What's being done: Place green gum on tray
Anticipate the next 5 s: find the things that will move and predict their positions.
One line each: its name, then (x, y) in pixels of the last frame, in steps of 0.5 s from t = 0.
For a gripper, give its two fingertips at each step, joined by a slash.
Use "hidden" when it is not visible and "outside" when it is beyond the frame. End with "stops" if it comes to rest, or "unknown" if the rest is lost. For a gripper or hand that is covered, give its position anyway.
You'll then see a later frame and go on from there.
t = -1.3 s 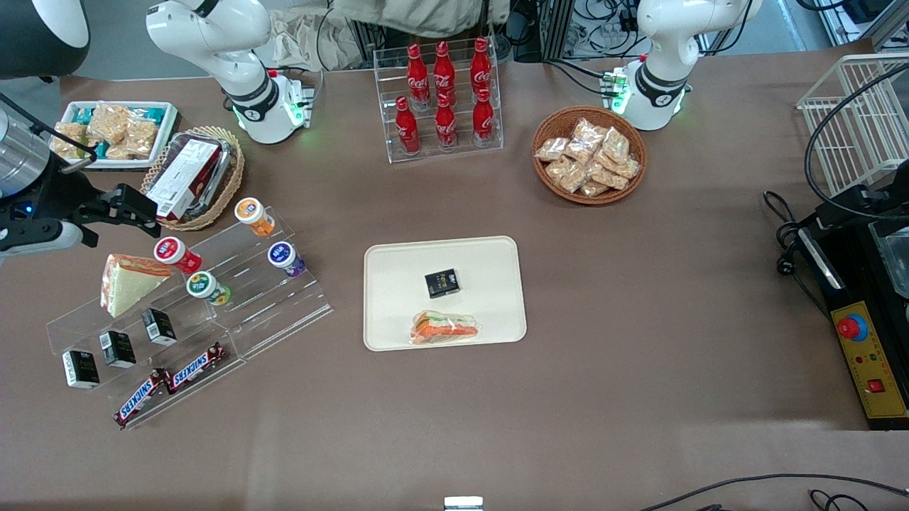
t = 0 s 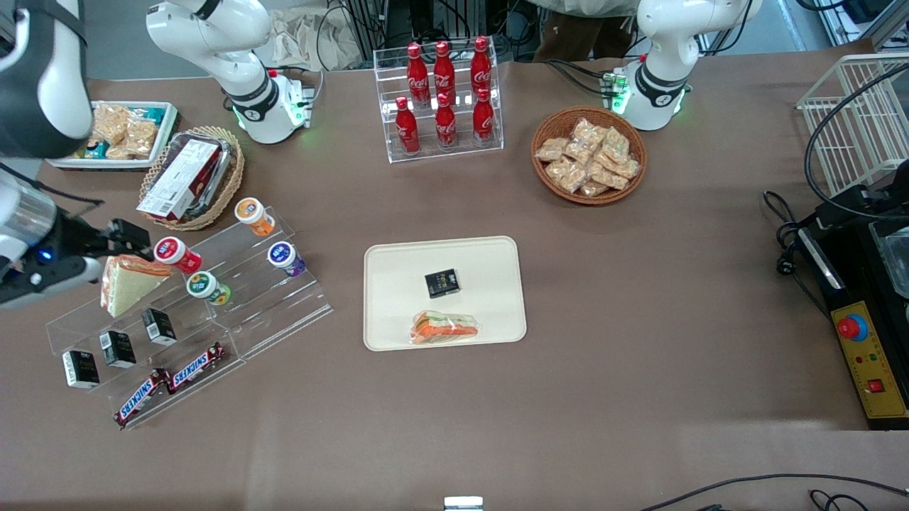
green gum bottle with white lid: (209, 288) (209, 288) (209, 288) (209, 288) (205, 292) (184, 268) (195, 232) (291, 222) (338, 241) (382, 259) (385, 261)
gripper: (101, 277)/(152, 258) (154, 296)/(196, 278) (178, 294)/(218, 277) (185, 292)/(222, 276) (193, 291)/(217, 280) (155, 279)/(183, 267) (168, 228)/(200, 220) (285, 213)/(316, 212) (360, 248)/(386, 251) (370, 254)/(392, 257) (363, 256)/(398, 262)

